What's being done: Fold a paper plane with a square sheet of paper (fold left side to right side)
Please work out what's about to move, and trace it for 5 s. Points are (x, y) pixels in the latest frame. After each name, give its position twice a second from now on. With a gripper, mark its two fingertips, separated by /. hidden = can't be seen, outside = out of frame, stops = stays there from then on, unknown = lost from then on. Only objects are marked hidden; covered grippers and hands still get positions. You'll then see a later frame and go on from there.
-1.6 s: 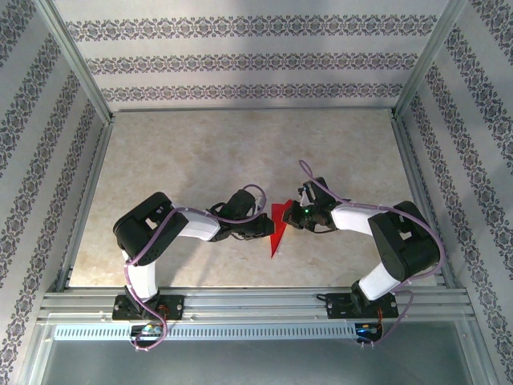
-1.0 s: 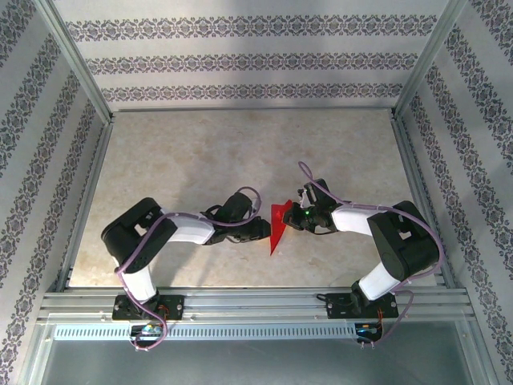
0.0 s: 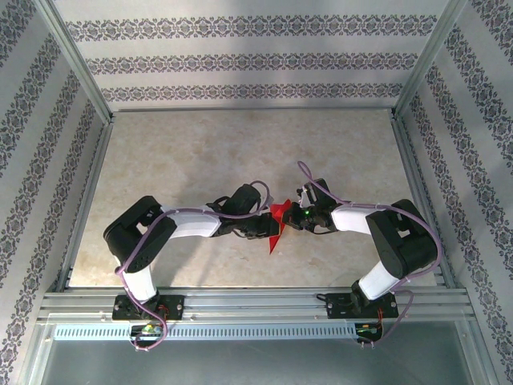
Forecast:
robot's left gripper: (279, 233)/(280, 233) (278, 242)/(280, 241) (278, 245)/(280, 244) (277, 247)/(278, 247) (273, 250)/(274, 250) stops
robot's right gripper: (282, 221)/(283, 222) (282, 221)/(282, 221) (282, 221)/(282, 221) (289, 207)/(289, 207) (278, 220)/(278, 221) (277, 221)/(278, 222) (280, 220)/(280, 220) (290, 204)/(290, 204) (294, 196)/(295, 196) (278, 228)/(278, 228) (273, 232)/(274, 232)

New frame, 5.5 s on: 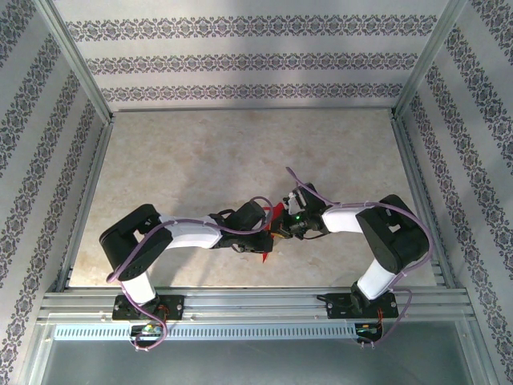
robot's left gripper: (270, 248)/(272, 248) (272, 253)/(273, 253) (271, 257)/(273, 256) (270, 258)/(272, 258) (269, 259)/(271, 259) (270, 259)/(271, 259) (269, 262)/(270, 262) (265, 256)/(266, 256) (272, 247)/(273, 247) (273, 251)/(274, 251) (273, 252)/(274, 252)

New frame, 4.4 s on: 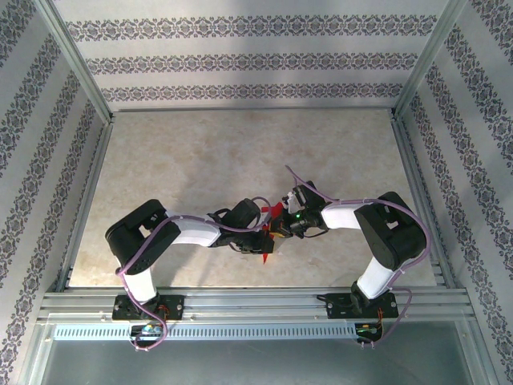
red paper plane: (271, 225) (271, 225) (271, 225) (271, 225) (271, 225) (271, 225) (271, 225) (272, 224) (273, 220) (278, 201) (262, 190)
robot's left gripper: (273, 251)/(274, 251) (273, 252)/(274, 252) (269, 261)/(270, 261) (269, 257)/(270, 258) (246, 222)/(251, 224) (221, 210)/(238, 214) (209, 212)/(228, 215) (207, 212)/(225, 215) (205, 213)/(224, 216) (193, 211)/(212, 213) (184, 211)/(205, 211)
robot's right gripper: (270, 233)/(270, 233) (270, 233)/(270, 233) (270, 233)/(270, 233) (270, 232)/(270, 232) (272, 212)/(281, 215) (268, 221)/(289, 221) (268, 225)/(284, 224) (276, 223)/(279, 223) (282, 214)/(282, 214) (290, 199)/(290, 199) (275, 187)/(275, 187)

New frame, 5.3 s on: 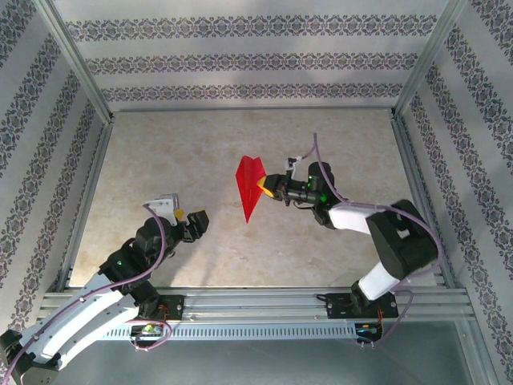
red paper plane: (250, 184) (247, 187) (244, 191) stops
robot's right gripper: (258, 184)/(258, 184) (246, 186)/(246, 186) (249, 192)/(250, 192) (253, 190)/(255, 192) (261, 187)/(270, 192) (241, 194)/(255, 196) (238, 197)/(252, 198) (239, 199)/(251, 199) (241, 199)/(248, 199) (241, 201)/(245, 201) (243, 201)/(243, 201)

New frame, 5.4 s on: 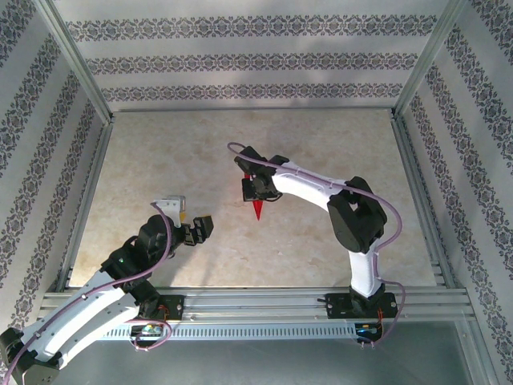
red paper plane: (254, 188) (261, 192) (259, 188) (258, 185) (261, 182) (264, 180) (267, 183) stops
robot's left gripper: (186, 214)/(210, 217) (186, 214)/(210, 217) (186, 214)/(210, 217) (186, 214)/(210, 217) (186, 214)/(210, 217) (186, 214)/(210, 217) (186, 214)/(210, 217) (185, 214)/(210, 216) (170, 207)/(198, 206) (155, 196)/(182, 190) (151, 195)/(178, 189)
robot's right gripper: (255, 195)/(256, 195) (262, 201)/(263, 201) (261, 203)/(264, 203) (258, 200)/(266, 200) (263, 191)/(272, 192) (262, 192)/(272, 192) (263, 189)/(273, 189) (262, 180)/(276, 180) (311, 177)/(337, 179) (350, 189)/(381, 198) (351, 195)/(379, 203)

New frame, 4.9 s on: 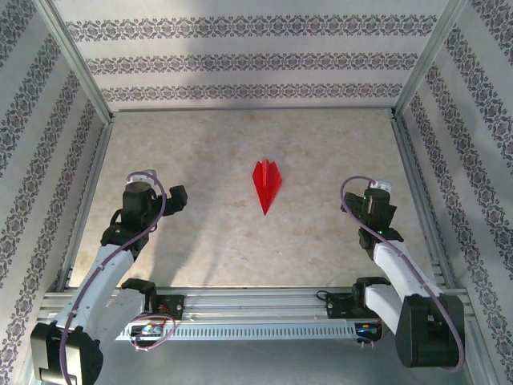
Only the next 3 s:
robot's left gripper: (152, 195)/(180, 190) (148, 196)/(176, 190) (146, 197)/(174, 190) (144, 199)/(172, 193) (140, 192)/(168, 188) (148, 181)/(176, 180) (148, 182)/(175, 181)
robot's right gripper: (352, 196)/(380, 205) (343, 182)/(371, 187) (335, 180)/(362, 182) (336, 173)/(362, 175) stops

